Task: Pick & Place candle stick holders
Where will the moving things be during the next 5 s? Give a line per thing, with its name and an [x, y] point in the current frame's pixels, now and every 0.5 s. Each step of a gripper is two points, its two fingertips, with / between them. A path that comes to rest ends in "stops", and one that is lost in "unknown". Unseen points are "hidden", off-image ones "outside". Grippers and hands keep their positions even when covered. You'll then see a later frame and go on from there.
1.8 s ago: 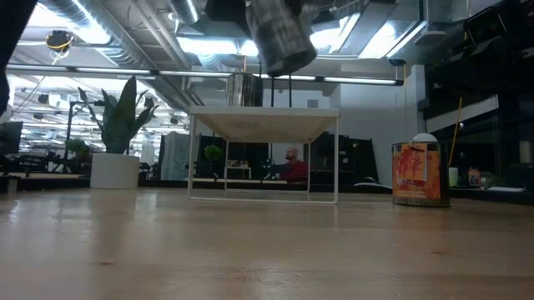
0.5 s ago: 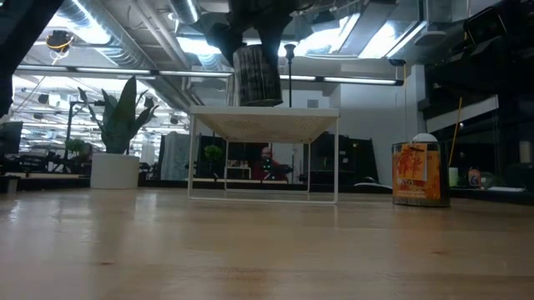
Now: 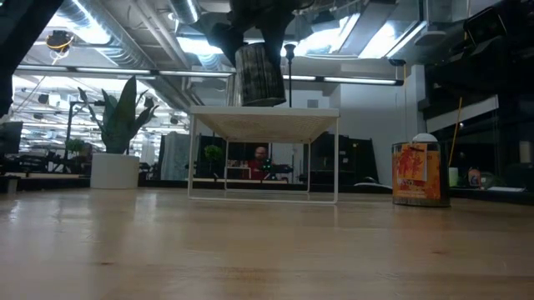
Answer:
silver striped candle holder: [260, 75] [260, 76] [265, 78] [270, 83] stops
robot's left gripper: [245, 79]/[274, 67] [246, 79]/[274, 68] [248, 79]/[275, 65] [247, 77]/[277, 64] [244, 58]/[273, 43] [245, 27]/[271, 19] outside outside outside [341, 1]/outside outside

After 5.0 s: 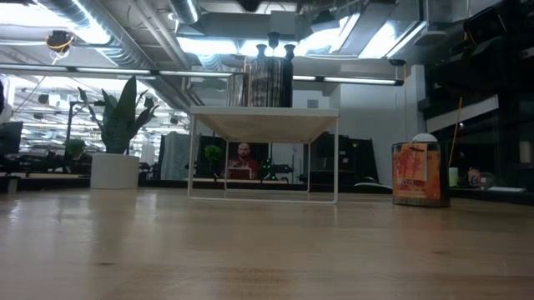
robot's left gripper: outside [231, 26]/outside [179, 78]/[160, 44] [158, 108]/[142, 84] [140, 129]/[103, 107] [142, 129]/[109, 108] [141, 135]/[132, 122] [143, 118]/[114, 113] [148, 108]/[119, 102] [149, 106]/[124, 95] [149, 106]/[124, 94]

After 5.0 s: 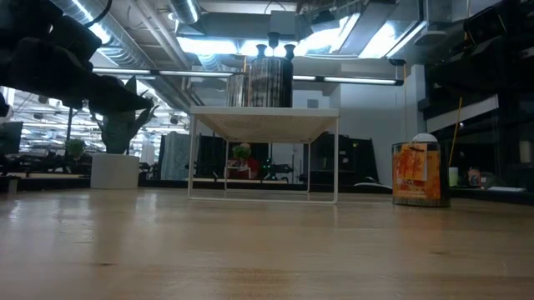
robot's right gripper: [434, 66]/[429, 68] [434, 66]/[429, 69] [434, 66]/[429, 68] [426, 17]/[422, 22] outside [443, 30]/[438, 34] [443, 64]/[426, 73] [453, 95]/[425, 104] [443, 115]/[416, 118] [433, 119]/[409, 123] [439, 118]/[411, 124]

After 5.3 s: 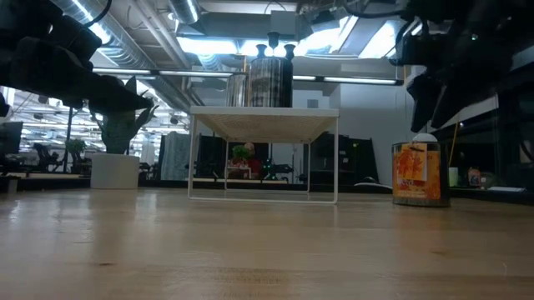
candle holder with orange label: [421, 174] [421, 174] [420, 174] [415, 168] [412, 171] [409, 175] stops
robot's right gripper: [435, 123]/[415, 127] [439, 123]/[414, 132] [433, 148]/[406, 152] [429, 157]/[405, 154] [433, 141]/[408, 143] [416, 111]/[395, 111] [418, 130]/[399, 135] [418, 139]/[399, 147] [418, 139]/[399, 147] [407, 119]/[392, 128] [409, 117]/[392, 126]

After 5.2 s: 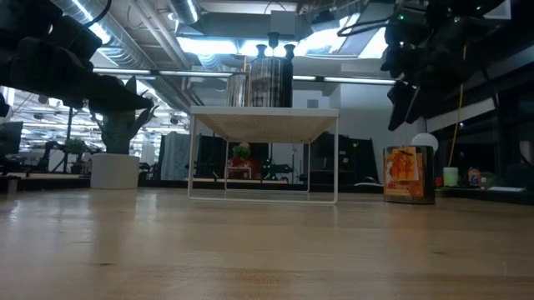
candle holder with orange label: [409, 175] [409, 175] [410, 175] [411, 175] [411, 175] [411, 175] [411, 175] [410, 175] [411, 163] [410, 135] [403, 103]
robot's right gripper: [409, 118]/[392, 127] [410, 137]/[393, 144] [414, 142]/[397, 151] [420, 149]/[402, 157] [428, 162]/[407, 167] [420, 170]/[401, 174] [417, 169]/[398, 173] [416, 169]/[398, 173] [422, 165]/[406, 170] [417, 128]/[402, 137] [411, 97]/[398, 110]

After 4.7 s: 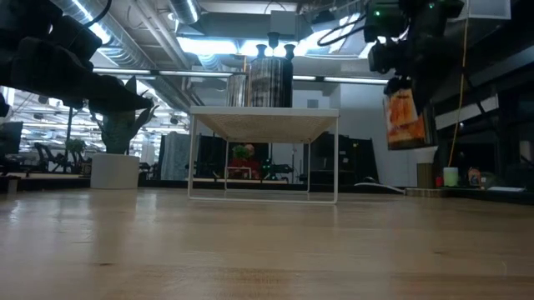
candle holder with orange label: [410, 118] [397, 90] [361, 85] [324, 81] [309, 85] [306, 88] stops
robot's right gripper: [416, 112]/[401, 123] [404, 82]/[390, 95] [367, 67]/[358, 78] [324, 67]/[321, 77] [303, 79]/[303, 89] [298, 77]/[299, 90] [299, 73]/[299, 86] [298, 34]/[298, 53] [334, 2]/[329, 26] [398, 6]/[390, 37] [416, 20]/[407, 48]

